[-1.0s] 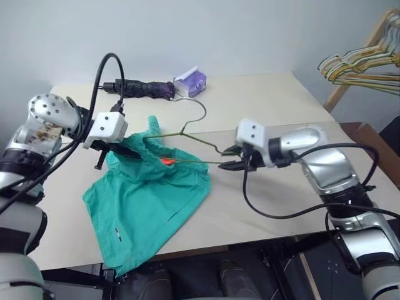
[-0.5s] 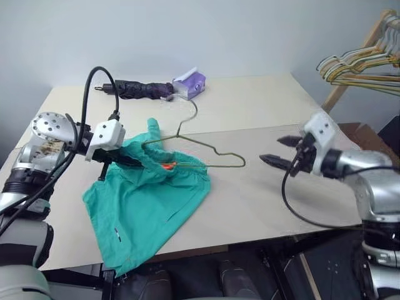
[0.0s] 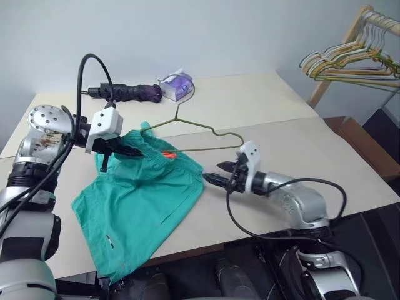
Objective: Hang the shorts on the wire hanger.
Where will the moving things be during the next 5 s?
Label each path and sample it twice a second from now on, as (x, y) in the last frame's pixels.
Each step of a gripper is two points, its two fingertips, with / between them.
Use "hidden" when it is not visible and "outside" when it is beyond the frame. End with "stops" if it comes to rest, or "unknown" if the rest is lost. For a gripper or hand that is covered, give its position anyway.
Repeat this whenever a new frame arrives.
teal shorts: (133, 201) (132, 201) (138, 199) (156, 195) (168, 195) (170, 196) (183, 193) (197, 189) (200, 187) (207, 187) (245, 180)
olive green wire hanger: (181, 128) (177, 124) (173, 125) (173, 132) (175, 144) (173, 155) (182, 148) (193, 139) (192, 131) (208, 125) (274, 123)
left gripper: (144, 155)/(143, 151) (141, 152)/(139, 149) (138, 153)/(137, 149) (140, 153)/(138, 150) (139, 158)/(138, 154) (134, 163)/(134, 158) (149, 164)/(148, 160) (162, 157)/(160, 153) (163, 154)/(161, 150) (156, 144)/(154, 121) (186, 120)/(176, 93)
right gripper: (202, 175)/(216, 165) (184, 181)/(199, 172) (193, 174)/(195, 172) (214, 166)/(216, 164) (224, 166)/(226, 164) (224, 168)/(227, 163) (230, 157)/(237, 142) (225, 157)/(233, 133) (223, 153)/(226, 145) (236, 158)/(238, 155) (281, 162)/(284, 159)

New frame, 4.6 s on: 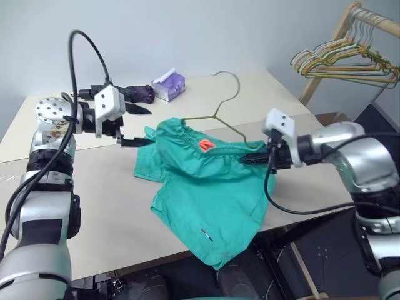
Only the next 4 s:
teal shorts: (209, 187) (255, 178) (301, 164) (351, 163) (355, 165) (356, 166) (356, 166) (373, 185) (394, 209)
olive green wire hanger: (212, 124) (290, 123) (369, 116) hidden hidden hidden hidden hidden hidden
left gripper: (155, 141)/(152, 113) (193, 115)/(182, 88) (225, 92)/(208, 66) (225, 92)/(206, 67) (222, 94)/(203, 65) (216, 102)/(197, 73) (209, 110)/(191, 80) (191, 137)/(173, 109) (174, 164)/(157, 135)
right gripper: (239, 160)/(241, 157) (292, 163)/(295, 160) (347, 158)/(350, 155) outside (388, 142)/(391, 138) (390, 116)/(393, 97) (393, 90)/(395, 56) (306, 117)/(311, 77) (230, 149)/(241, 124)

